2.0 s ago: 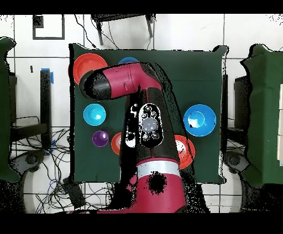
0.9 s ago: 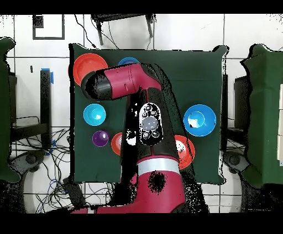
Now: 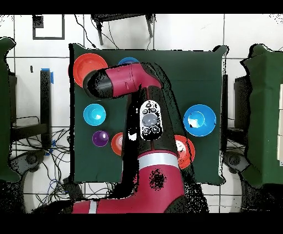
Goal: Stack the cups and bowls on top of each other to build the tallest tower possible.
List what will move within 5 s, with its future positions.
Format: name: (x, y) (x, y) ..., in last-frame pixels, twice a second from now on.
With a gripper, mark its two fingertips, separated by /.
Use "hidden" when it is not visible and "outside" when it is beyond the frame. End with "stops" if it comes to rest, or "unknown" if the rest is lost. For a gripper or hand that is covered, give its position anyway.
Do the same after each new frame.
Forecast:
gripper: (122, 75)/(122, 75) (122, 74)/(122, 74) (121, 74)/(121, 74) (116, 72)/(116, 72) (115, 70)/(115, 70) (119, 69)/(119, 69) (123, 71)/(123, 71) (121, 72)/(121, 72) (120, 72)/(120, 72) (120, 68)/(120, 68) (120, 65)/(120, 65)

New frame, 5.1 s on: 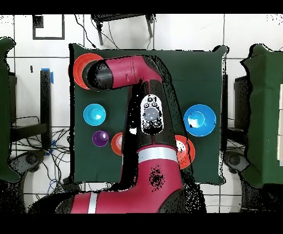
green cup: hidden hidden hidden hidden hidden hidden hidden hidden (129, 65) (130, 64) (136, 65)
gripper: (120, 65)/(120, 65) (120, 65)/(120, 65) (120, 65)/(120, 65) (120, 65)/(120, 65) (120, 65)/(120, 65) (120, 64)/(120, 64) (120, 63)/(120, 63) (120, 63)/(120, 63) (120, 62)/(120, 62) (121, 61)/(121, 61) (126, 63)/(126, 63)

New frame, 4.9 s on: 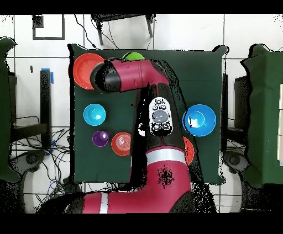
green cup: (134, 64) (148, 72) (149, 74) (146, 74) (145, 74) (146, 74) (146, 74) (146, 74) (145, 76) (143, 77) (143, 77)
gripper: (124, 61)/(124, 61) (139, 70)/(139, 70) (143, 72)/(143, 72) (134, 71)/(134, 71) (134, 71)/(134, 71) (135, 71)/(135, 71) (135, 71)/(135, 71) (135, 71)/(135, 71) (135, 73)/(135, 73) (133, 75)/(133, 75) (133, 74)/(133, 74)

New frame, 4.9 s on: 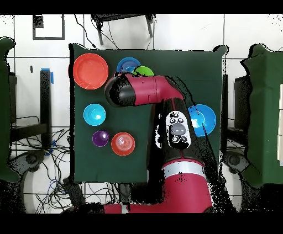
green cup: (143, 77) (143, 77) (141, 77) (139, 77) (138, 77) (138, 77) (138, 76) (137, 73) (137, 71) stops
gripper: (133, 74)/(133, 74) (133, 74)/(133, 74) (131, 75)/(131, 75) (129, 75)/(129, 75) (128, 75)/(128, 75) (128, 75)/(128, 75) (128, 75)/(128, 75) (127, 70)/(127, 70) (126, 68)/(126, 68) (126, 68)/(126, 68) (126, 66)/(126, 66)

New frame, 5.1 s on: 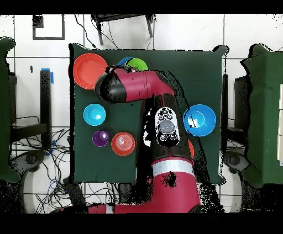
green cup: (136, 69) (132, 74) (134, 74) stops
gripper: (126, 66)/(126, 66) (120, 60)/(130, 61) (120, 61)/(130, 61) (120, 63)/(130, 63) (114, 71)/(125, 72) (108, 70)/(120, 71) (122, 70)/(133, 72) (122, 73)/(132, 75) (117, 75)/(127, 76) (116, 75)/(127, 76) (118, 73)/(129, 74)

